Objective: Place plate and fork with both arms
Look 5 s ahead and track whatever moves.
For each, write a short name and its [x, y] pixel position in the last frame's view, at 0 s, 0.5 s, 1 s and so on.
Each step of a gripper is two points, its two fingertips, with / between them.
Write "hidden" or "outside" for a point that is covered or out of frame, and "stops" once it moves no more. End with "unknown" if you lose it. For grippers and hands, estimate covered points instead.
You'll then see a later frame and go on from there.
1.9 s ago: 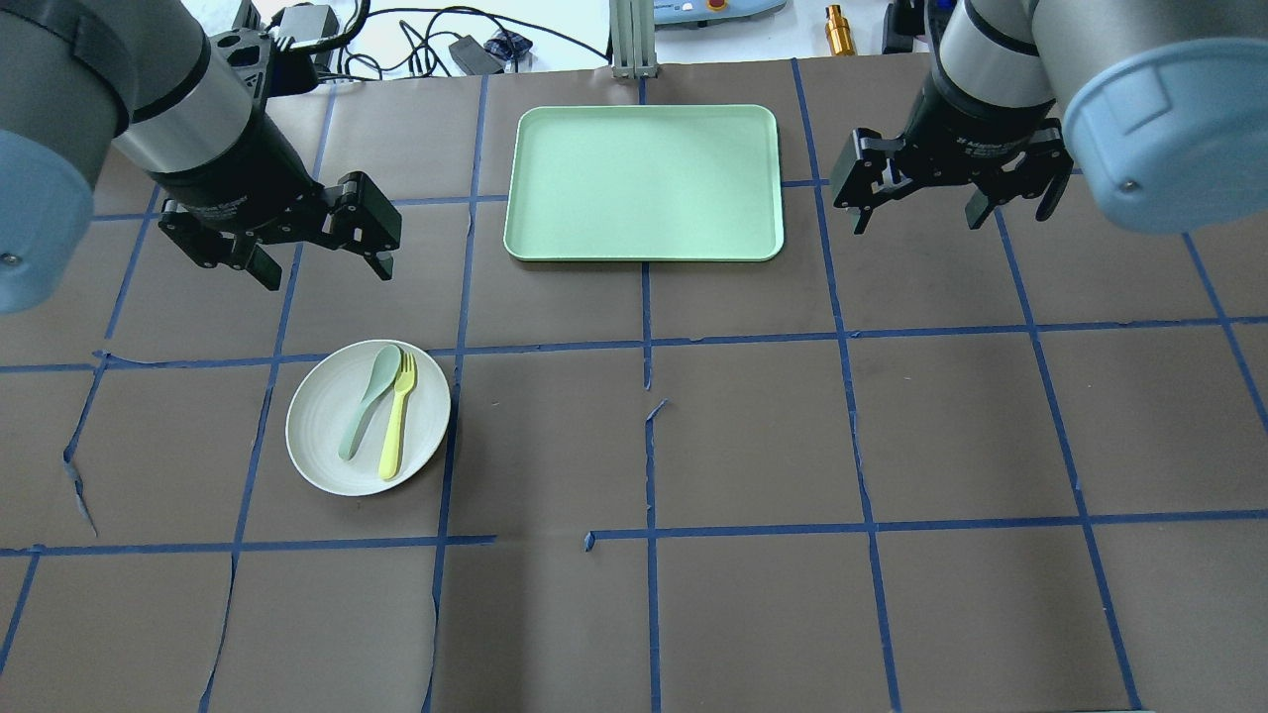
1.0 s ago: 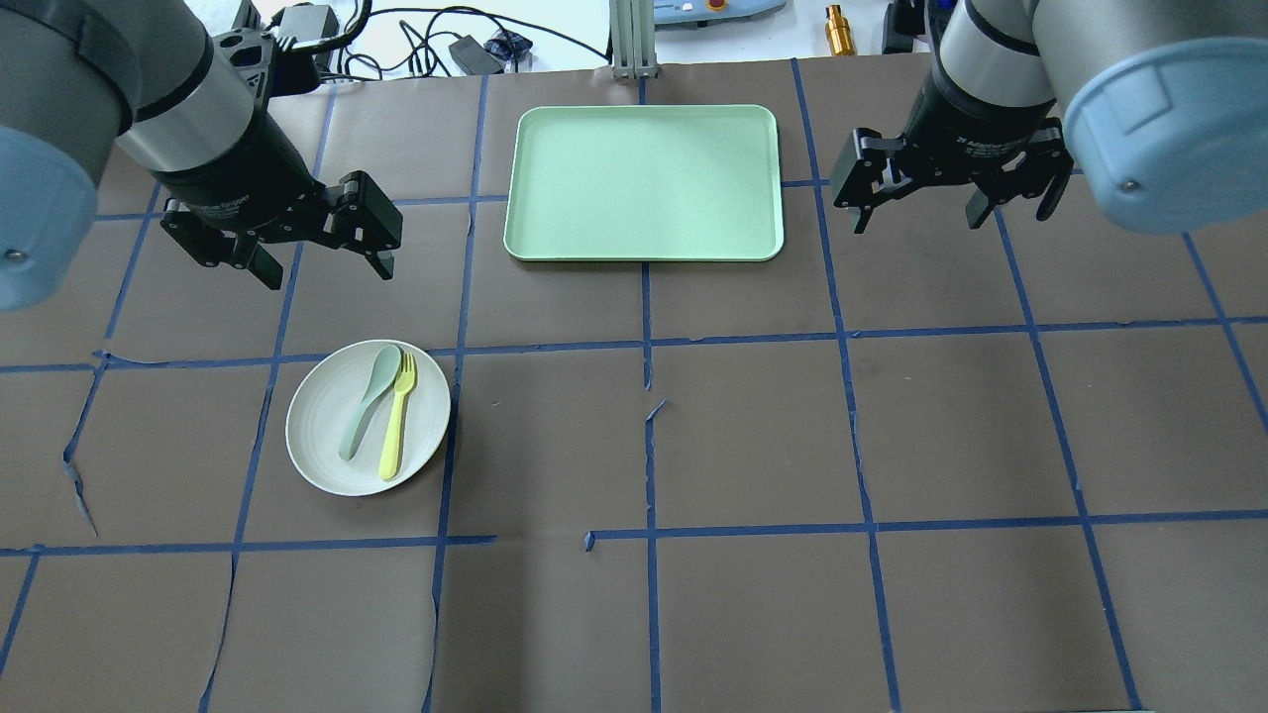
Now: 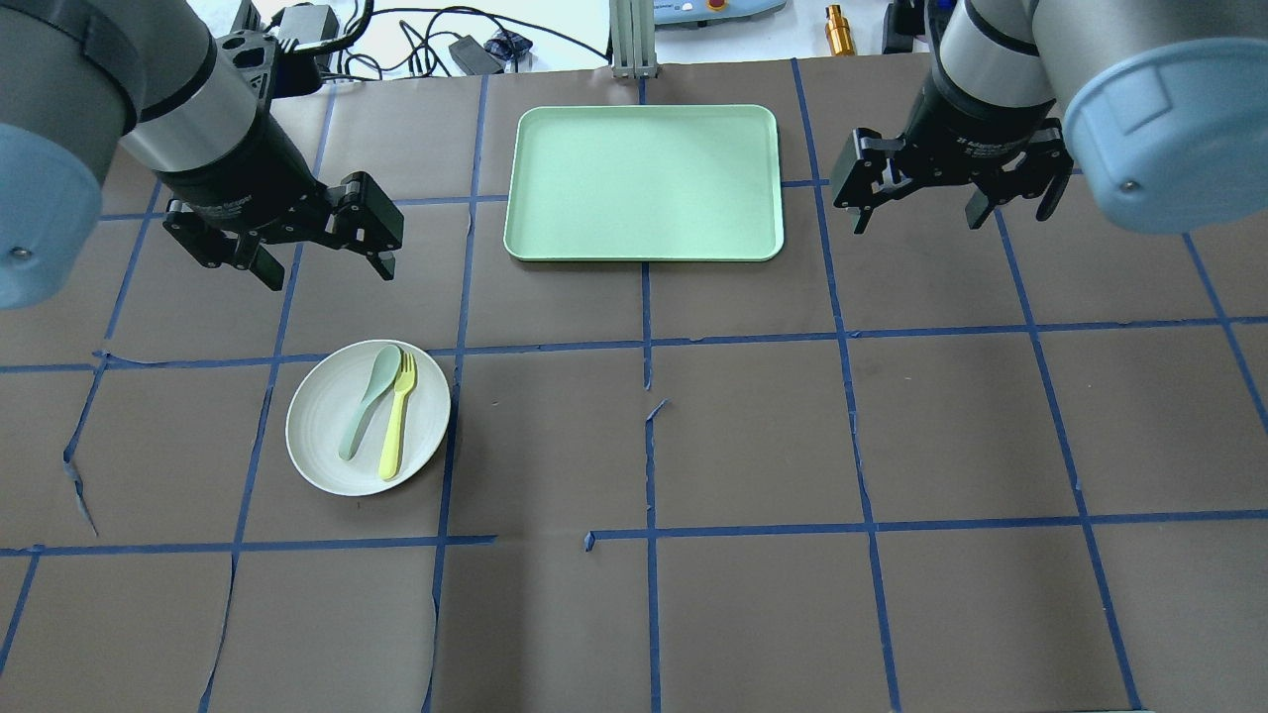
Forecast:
white round plate: [368, 416] [368, 416] [368, 416] [368, 416] [368, 416] [368, 416] [368, 416] [370, 407] [373, 386] [376, 365] [407, 296]
yellow fork: [398, 416] [398, 416] [398, 416] [398, 416] [398, 416] [398, 416] [398, 416] [399, 409] [400, 391] [402, 374] [436, 303]
pale green spoon: [371, 398] [371, 398] [371, 398] [371, 398] [371, 398] [371, 398] [371, 398] [373, 392] [381, 378] [388, 363] [413, 293]
robot's left gripper: [286, 281]/[387, 270] [286, 281]/[387, 270] [286, 281]/[387, 270] [287, 285]/[387, 275] [272, 327]/[360, 322] [248, 413]/[318, 413] [261, 436]/[314, 436] [278, 432]/[307, 432] [289, 423]/[291, 423] [290, 388]/[293, 388] [326, 325]/[329, 323]

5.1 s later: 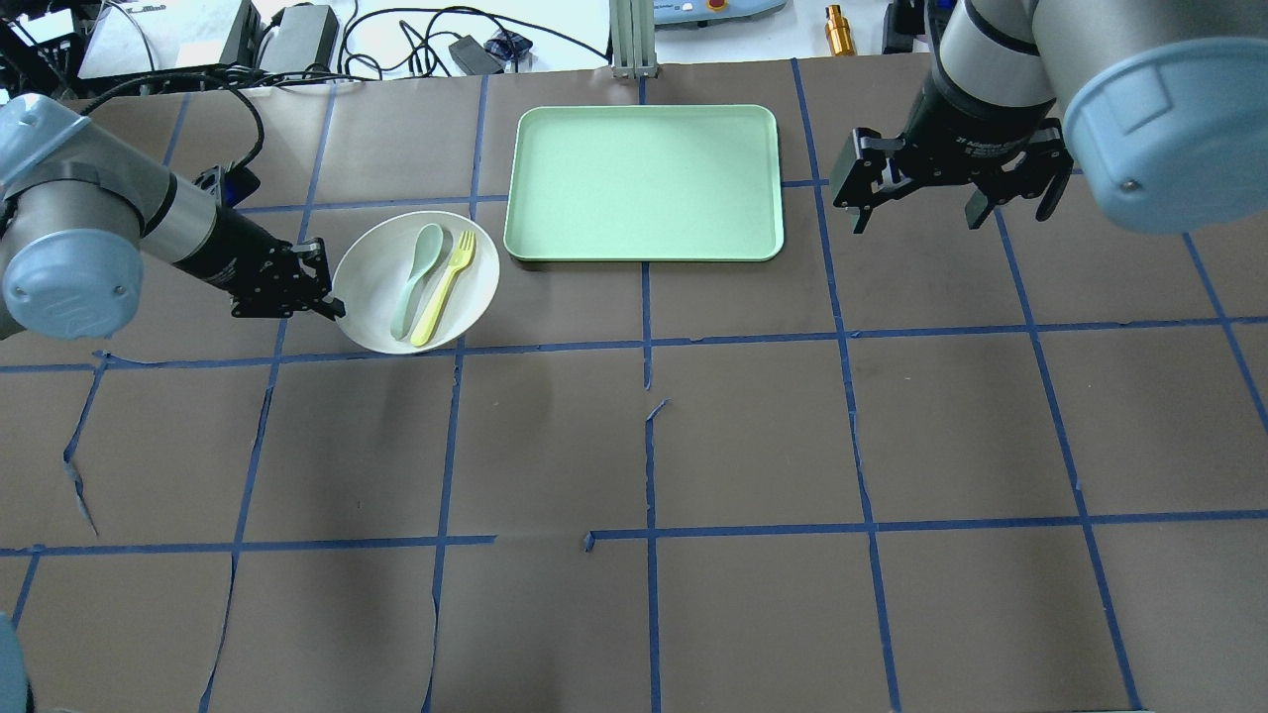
white round plate: [414, 281] [497, 200] [577, 163] [624, 154] [644, 165] stops
yellow fork: [444, 287] [521, 202] [597, 167] [641, 158] [658, 169] stops
pale green spoon: [418, 277] [492, 198] [572, 162] [619, 153] [636, 165] stops
robot's left gripper: [337, 314]/[340, 312] [426, 238]/[429, 236] [518, 187]/[520, 185] [564, 191]/[566, 189] [579, 199]/[580, 197] [576, 207]/[585, 199] [505, 200]/[558, 170] [400, 213]/[472, 193] [332, 215]/[423, 199] [314, 231]/[415, 214] [329, 261]/[429, 247]

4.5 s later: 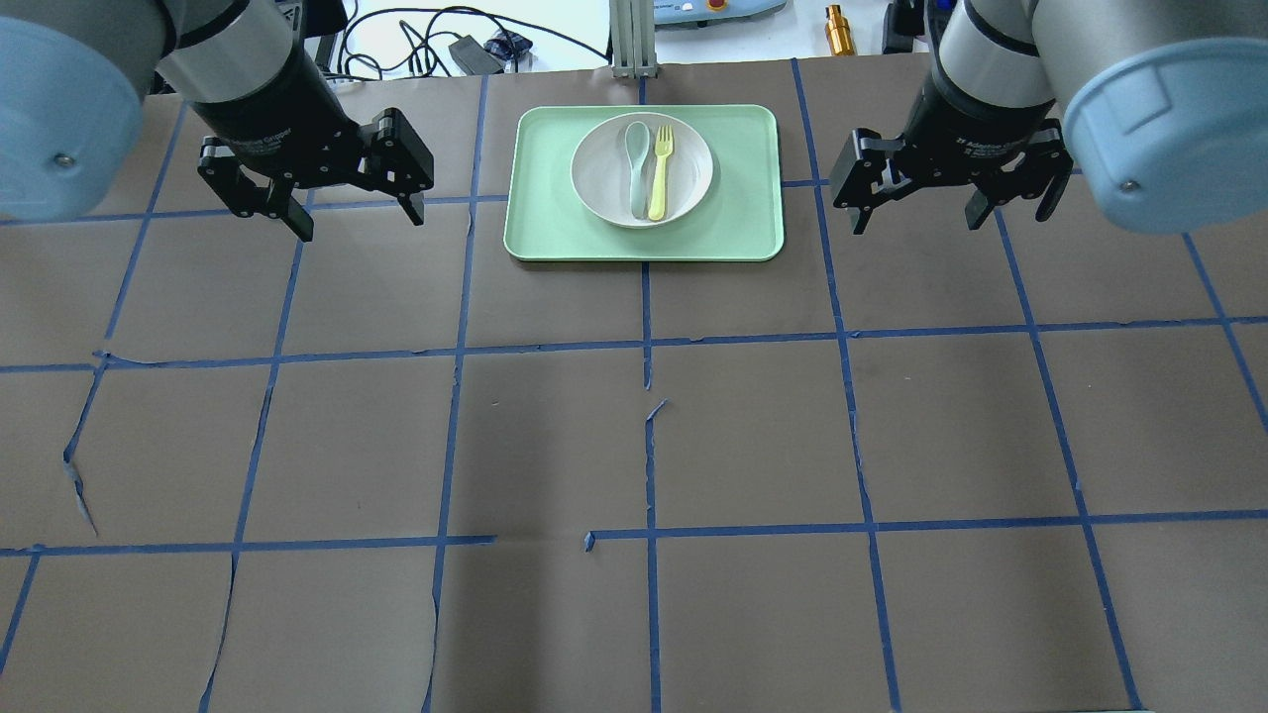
robot's left gripper: [315, 233]/[416, 217] [330, 262]/[429, 248] [329, 255]/[428, 245] [329, 248]/[427, 241] [329, 248]/[428, 242] [329, 251]/[427, 245] [322, 252]/[421, 247] stops
robot's right gripper: [863, 223]/[968, 220] [861, 214]/[966, 212] [854, 218]/[958, 215] [853, 216]/[956, 214] [773, 184]/[862, 178] [701, 149]/[772, 144] [683, 151]/[743, 151] [662, 161]/[698, 164] [657, 174]/[680, 177] stops

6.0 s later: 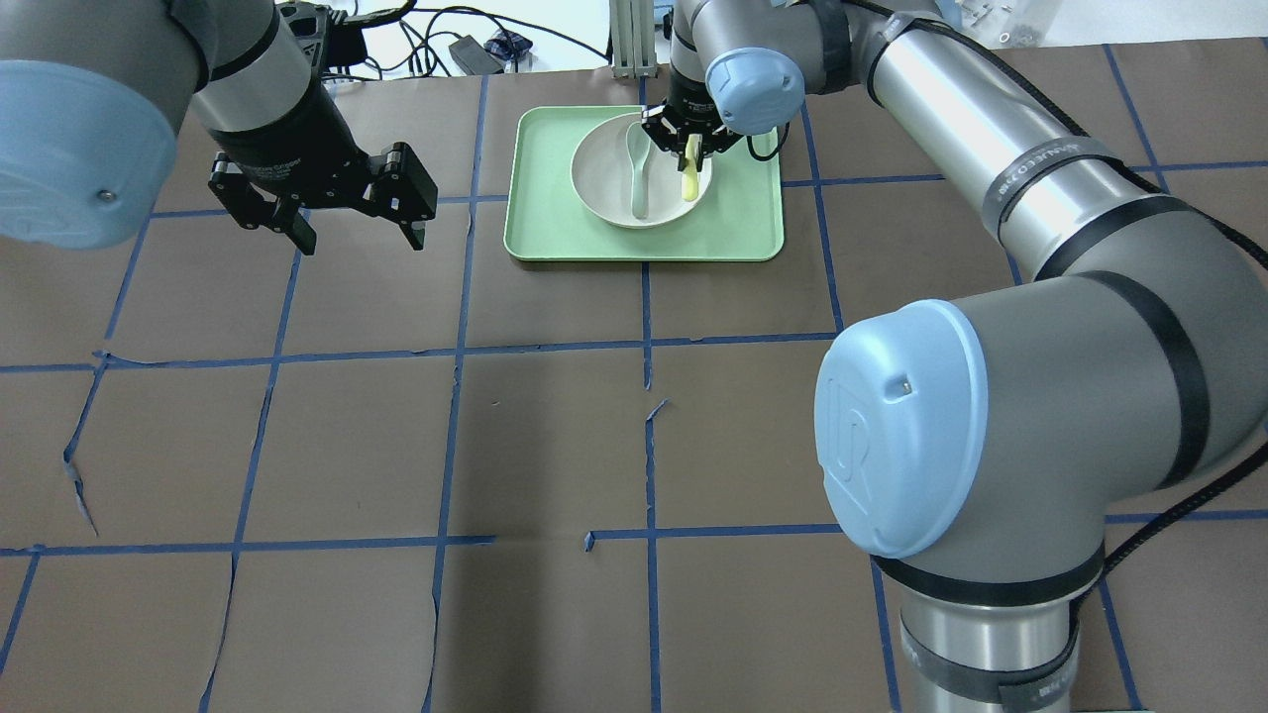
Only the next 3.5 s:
yellow fork: [691, 153] [709, 170] [727, 188] [735, 196] stops
robot's right gripper: [686, 163]/[700, 163] [730, 188]/[743, 188] [735, 204]/[749, 203] [721, 187]/[780, 185] [778, 153]/[856, 147] [837, 164]/[939, 158] [844, 176]/[951, 175] [842, 196]/[947, 201]

